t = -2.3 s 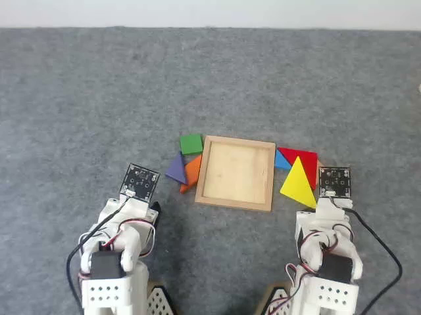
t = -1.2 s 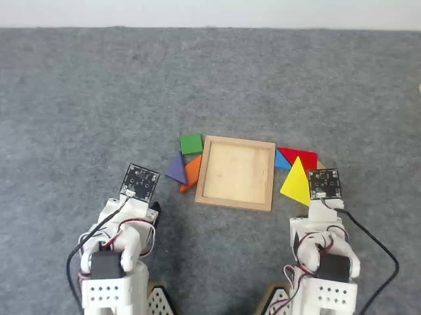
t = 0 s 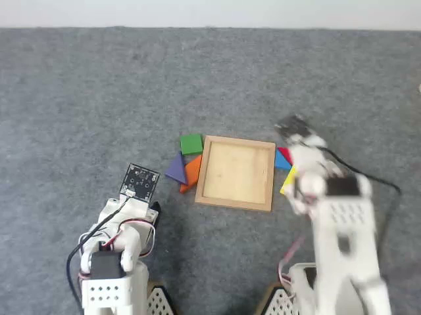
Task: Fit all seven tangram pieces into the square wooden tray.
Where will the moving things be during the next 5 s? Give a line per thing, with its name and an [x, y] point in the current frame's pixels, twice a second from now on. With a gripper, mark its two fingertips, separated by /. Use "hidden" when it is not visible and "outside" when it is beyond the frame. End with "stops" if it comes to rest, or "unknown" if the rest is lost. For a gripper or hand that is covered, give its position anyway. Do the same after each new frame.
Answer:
yellow large triangle: [299, 184] hidden hidden hidden [328, 186] [332, 189] [332, 187] [325, 180] [338, 173] [316, 152] [222, 152]
red large triangle: [303, 163] [303, 163] [306, 159] [307, 157] [308, 155] [308, 155] [308, 154] [310, 150] [314, 145] stops
right gripper: [302, 190]/[309, 188] [293, 180]/[303, 176] [295, 179]/[308, 175] [304, 182]/[321, 176] [311, 187]/[333, 178] [308, 196]/[334, 183] [307, 198]/[332, 183] [309, 192]/[326, 180] [325, 186]/[337, 179] [312, 165]/[322, 163] [228, 169]/[236, 163]

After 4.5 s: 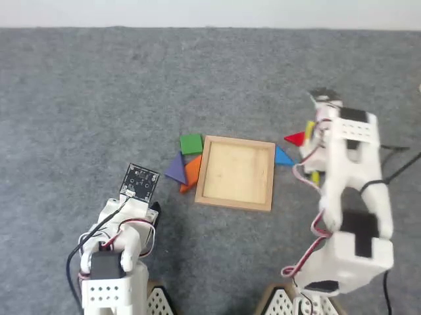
yellow large triangle: [316, 152] [222, 152] [229, 153] [234, 154] [235, 155] [234, 157] [233, 165] [234, 164] [234, 161] [240, 153] [246, 145]
square wooden tray: [236, 173] [236, 173] [236, 173] [236, 173] [236, 173] [236, 173] [236, 173] [236, 173] [236, 173] [239, 168] [243, 164]
right gripper: [312, 165]/[322, 163] [228, 169]/[236, 163] [238, 167]/[245, 158] [245, 163]/[250, 152] [239, 145]/[247, 138] [236, 143]/[245, 139] [232, 152]/[239, 148] [245, 167]/[251, 164] [245, 171]/[251, 167] [254, 172]/[260, 169] [263, 173]/[269, 170]

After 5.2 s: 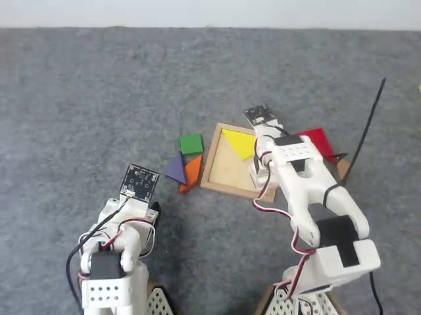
red large triangle: [314, 143] [314, 143] hidden [314, 143] [314, 144] [323, 151] [317, 148] [267, 153] [236, 163] [233, 166] [231, 170]
right gripper: [266, 174]/[273, 171] [275, 174]/[282, 171] [301, 143]/[309, 140] [313, 146]/[322, 131] [312, 150]/[322, 133] [317, 148]/[325, 138] [315, 145]/[322, 138] [267, 149]/[275, 143] [235, 158]/[242, 152] [235, 157]/[244, 152] [237, 154]/[246, 150]

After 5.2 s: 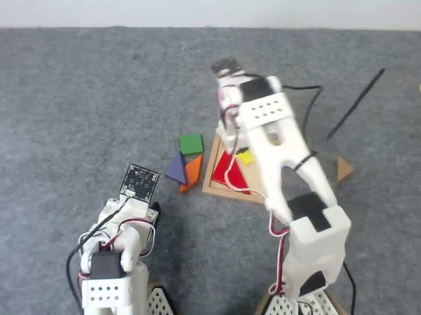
red large triangle: [228, 172] [229, 171] [232, 170] [234, 168] stops
right gripper: [236, 154]/[245, 150] [224, 162]/[231, 158] [224, 163]/[230, 159] [225, 163]/[232, 159] [227, 162]/[234, 159] [224, 165]/[231, 162] [220, 169]/[226, 165] [234, 172]/[241, 169] [247, 178]/[253, 175] [251, 184]/[256, 179] [252, 184]/[257, 179]

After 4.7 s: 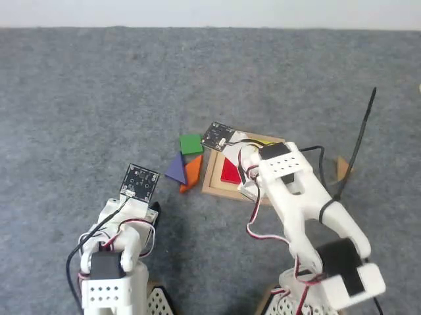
yellow large triangle: [249, 148] [249, 148] [247, 146] [243, 139] hidden hidden [247, 140] [245, 132] [245, 128] hidden hidden
red large triangle: [237, 168] [236, 167] [234, 160] [230, 142] [228, 148] [226, 154] [226, 150] [228, 142] [234, 136] [236, 136] [234, 141]
square wooden tray: [244, 167] [244, 167] [242, 164] [239, 158] [239, 159] [239, 159] [240, 158] [241, 150] [242, 146] stops
right gripper: [251, 184]/[256, 179] [253, 185]/[257, 179] [254, 177]/[259, 172] [256, 156]/[261, 151] [251, 163]/[256, 158] [247, 169]/[252, 165] [247, 165]/[253, 161] [251, 157]/[256, 153] [260, 146]/[265, 141] [256, 142]/[262, 137] [244, 142]/[251, 139]

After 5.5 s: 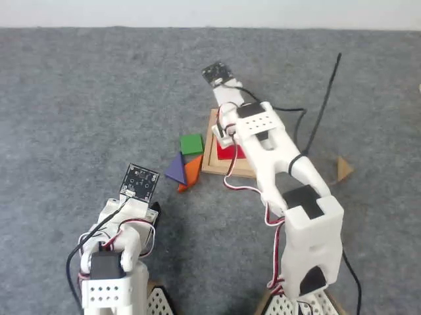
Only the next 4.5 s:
yellow large triangle: hidden hidden [245, 127] [245, 127] hidden hidden hidden [228, 140] [227, 142] hidden
red large triangle: [232, 145] [235, 151] [239, 155] [244, 156] [245, 156] [234, 160] [227, 163] [217, 167] [212, 170] [225, 171]
square wooden tray: [243, 144] [243, 144] [243, 144] [243, 144] [242, 145] [240, 148] [238, 151] [231, 155] [225, 159] [227, 159]
green square: [191, 144] [191, 144] [191, 144] [191, 144] [191, 144] [191, 144] [191, 144] [186, 145] [181, 144] [181, 144]
orange parallelogram: [190, 173] [190, 173] [190, 173] [190, 173] [190, 173] [190, 173] [190, 173] [185, 176] [179, 179] [179, 179]
right gripper: [233, 143]/[239, 140] [237, 151]/[243, 148] [240, 157]/[246, 153] [238, 152]/[244, 149] [235, 149]/[241, 146] [228, 152]/[235, 149] [224, 156]/[231, 152] [215, 161]/[221, 157] [211, 164]/[218, 160] [224, 164]/[231, 161]

